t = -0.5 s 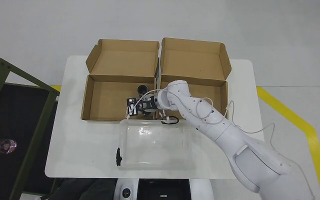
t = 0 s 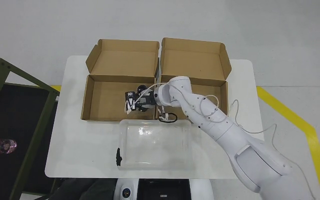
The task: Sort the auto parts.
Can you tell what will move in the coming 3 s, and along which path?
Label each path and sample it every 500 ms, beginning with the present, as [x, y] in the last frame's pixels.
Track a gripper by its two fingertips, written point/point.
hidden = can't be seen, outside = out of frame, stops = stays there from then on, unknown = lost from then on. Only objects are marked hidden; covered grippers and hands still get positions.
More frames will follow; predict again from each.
robot's right gripper: [131, 110]/[130, 96] [128, 110]/[128, 94] [136, 115]/[139, 96] [161, 114]/[170, 92] [186, 115]/[201, 94] [211, 119]/[234, 100] [220, 123]/[251, 102]

